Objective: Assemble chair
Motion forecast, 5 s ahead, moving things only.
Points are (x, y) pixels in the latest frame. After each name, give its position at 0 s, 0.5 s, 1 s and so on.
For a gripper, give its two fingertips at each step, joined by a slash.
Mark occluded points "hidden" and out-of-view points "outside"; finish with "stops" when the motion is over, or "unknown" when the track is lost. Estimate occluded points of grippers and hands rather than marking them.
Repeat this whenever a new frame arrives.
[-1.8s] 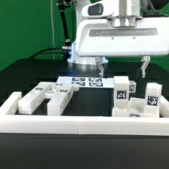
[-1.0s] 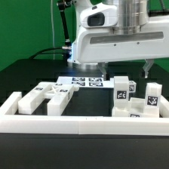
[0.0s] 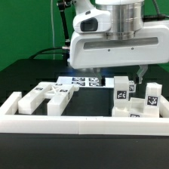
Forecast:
white chair leg: (121, 93) (122, 93) (123, 93) (124, 93) (128, 94) (130, 94) stops
white chair seat: (136, 111) (137, 111) (138, 111) (139, 111) (144, 111) (145, 111) stops
white chair leg: (153, 99) (154, 99) (156, 100) (157, 100) (161, 99) (163, 98) stops
gripper: (105, 85)/(134, 83) (112, 84)/(126, 83) (114, 83)/(127, 84) (119, 82)/(130, 85) (126, 82)/(132, 86) (130, 82)/(133, 87) (126, 81)/(142, 89) (122, 83)/(150, 88) (117, 85)/(148, 86) (116, 86)/(146, 84) (124, 86)/(138, 85)

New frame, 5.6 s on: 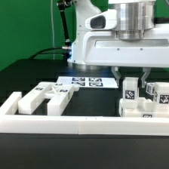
gripper: (124, 85)/(137, 86) (125, 85)/(136, 87) (129, 85)/(135, 88) (132, 84)/(135, 89) (125, 84)/(143, 90) (120, 85)/(147, 89) (118, 86)/(149, 88) (121, 87)/(143, 87) (125, 87)/(138, 87) (124, 87)/(137, 88) (126, 86)/(135, 89)

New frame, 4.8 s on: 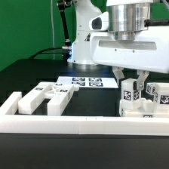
gripper: (125, 87)/(136, 89) (128, 86)/(135, 90) (129, 86)/(135, 90) (125, 85)/(146, 91) (121, 86)/(149, 90) (120, 88)/(150, 89) (120, 89)/(144, 88) (125, 88)/(139, 88) (125, 88)/(138, 90) (128, 88)/(137, 91) (131, 87)/(135, 91)

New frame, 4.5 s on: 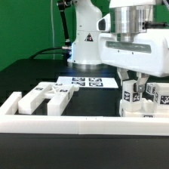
gripper: (128, 88)/(137, 91) (131, 87)/(135, 91) (127, 86)/(139, 92) (122, 87)/(147, 92) (119, 88)/(149, 90) (118, 90)/(149, 89) (126, 90)/(139, 89) (125, 89)/(139, 90) (125, 89)/(136, 91) (127, 88)/(134, 92) (128, 88)/(134, 92)

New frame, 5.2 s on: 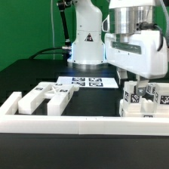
gripper: (126, 87)/(138, 92) (118, 88)/(144, 92) (116, 89)/(146, 91) (116, 90)/(147, 90) (124, 90)/(137, 90) (124, 90)/(137, 91) (126, 90)/(136, 92) (130, 89)/(134, 93) (129, 88)/(135, 95) (124, 88)/(144, 94) (120, 90)/(149, 92)

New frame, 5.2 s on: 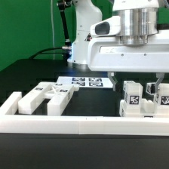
gripper: (120, 90)/(151, 92) (117, 92)/(148, 92) (125, 92)/(139, 92) (126, 91)/(139, 92) (128, 90)/(138, 93) (130, 90)/(135, 94) (128, 89)/(138, 95) (122, 90)/(146, 95) (119, 91)/(149, 94) (117, 92)/(147, 92) (124, 93)/(137, 93)

